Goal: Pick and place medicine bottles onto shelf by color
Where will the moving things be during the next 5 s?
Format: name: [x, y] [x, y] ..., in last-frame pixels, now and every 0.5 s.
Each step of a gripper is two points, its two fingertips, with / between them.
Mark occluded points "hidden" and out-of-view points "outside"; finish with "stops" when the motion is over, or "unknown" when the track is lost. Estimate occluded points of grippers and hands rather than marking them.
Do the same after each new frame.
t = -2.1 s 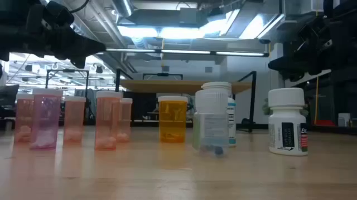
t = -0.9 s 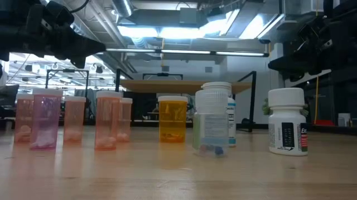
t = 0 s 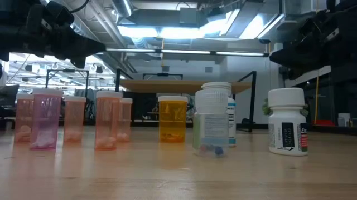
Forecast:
white medicine bottle with black label: [287, 122] [287, 122] [287, 122] [287, 122] [287, 122] [287, 122] [287, 122] [287, 122] [287, 122] [294, 122] [301, 122]
robot's left gripper: [105, 48]/[105, 48] [106, 36]/[106, 36] [104, 16]/[104, 16] [104, 17]/[104, 17] [104, 17]/[104, 17] [104, 17]/[104, 17] [104, 18]/[104, 18] [104, 20]/[104, 20] [105, 28]/[105, 28] stops
robot's right gripper: [272, 57]/[270, 59] [283, 25]/[280, 29] outside [248, 15]/[245, 19] [267, 22]/[259, 34] [281, 32]/[267, 58] outside [276, 49]/[258, 64] [280, 81]/[261, 88] [288, 89]/[268, 95] [301, 101]/[280, 106]

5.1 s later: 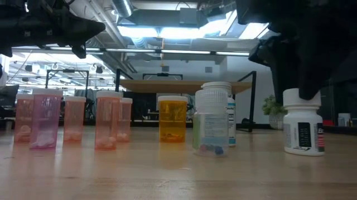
white medicine bottle with black label: [303, 122] [308, 118] [290, 88] [228, 39] [200, 41] [222, 66] [225, 72] [222, 72] stops
robot's left gripper: [105, 28]/[105, 28] [105, 28]/[105, 28] [105, 28]/[105, 28] [105, 28]/[105, 28] [105, 28]/[105, 28] [105, 28]/[105, 28] [106, 29]/[106, 29] [106, 29]/[106, 29] [106, 29]/[106, 29] [106, 30]/[106, 30] [106, 36]/[106, 36]
robot's right gripper: [304, 103]/[283, 107] [310, 107]/[292, 109] [296, 65]/[279, 72] [218, 19]/[212, 24] [198, 36]/[199, 37] [223, 62]/[225, 64] [220, 66]/[221, 69] [215, 66]/[217, 68] [214, 65]/[217, 68] [199, 35]/[204, 43] outside/[199, 6]

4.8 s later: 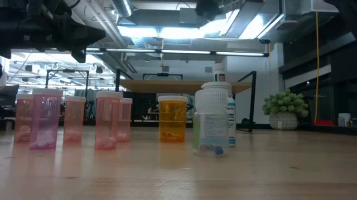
robot's left gripper: [106, 36]/[106, 36] [105, 52]/[105, 52] [97, 46]/[97, 46] [95, 50]/[95, 50] stops
robot's right gripper: outside/[196, 10] outside outside outside [180, 8]/[180, 22] [174, 29]/[173, 39] [131, 62]/[139, 70] [112, 95]/[124, 96] [117, 100]/[128, 101] [116, 100]/[129, 101] [113, 98]/[125, 101]

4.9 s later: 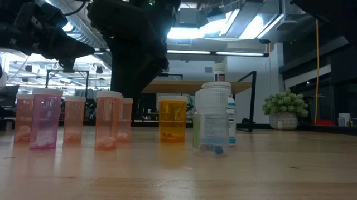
pink pill bottle: [123, 120] [123, 120] [124, 120] [125, 120] [126, 120] [128, 120] [128, 120] [128, 120] [128, 120] [128, 120] [129, 97]
robot's right gripper: [113, 99]/[126, 100] [116, 99]/[123, 100] [119, 98]/[120, 98] [118, 98]/[119, 99] [117, 98]/[120, 99] [109, 69]/[119, 75] [122, 91]/[130, 93] [121, 94]/[130, 95] [121, 104]/[129, 103] [125, 105]/[131, 105] [124, 83]/[129, 84]

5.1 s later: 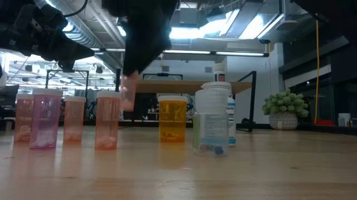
pink pill bottle: [129, 91] [154, 57] [178, 71] [180, 71] stops
robot's right gripper: [127, 75]/[132, 76] [153, 47]/[156, 48] [176, 63]/[179, 64] [179, 64]/[182, 65] [178, 64]/[183, 65] [180, 64]/[184, 65] [182, 40]/[187, 45] [131, 8]/[137, 24] [92, 21]/[103, 37] [89, 33]/[105, 48] [92, 81]/[107, 87]

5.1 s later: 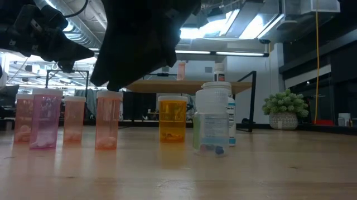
pink pill bottle: [107, 121] [44, 144] stops
pink pill bottle: [74, 119] [74, 119] [74, 119] [74, 119] [74, 119] [74, 119] [75, 119] [88, 105] [104, 86] [120, 67] [153, 58]
robot's right gripper: [95, 84]/[110, 90] [99, 104]/[113, 106] [88, 84]/[104, 90] [68, 62]/[86, 70] [44, 30]/[60, 40] [50, 85]/[66, 88] [66, 95]/[80, 96] [66, 105]/[80, 104] [69, 104]/[78, 104] [116, 55]/[122, 56] [153, 42]/[157, 42]

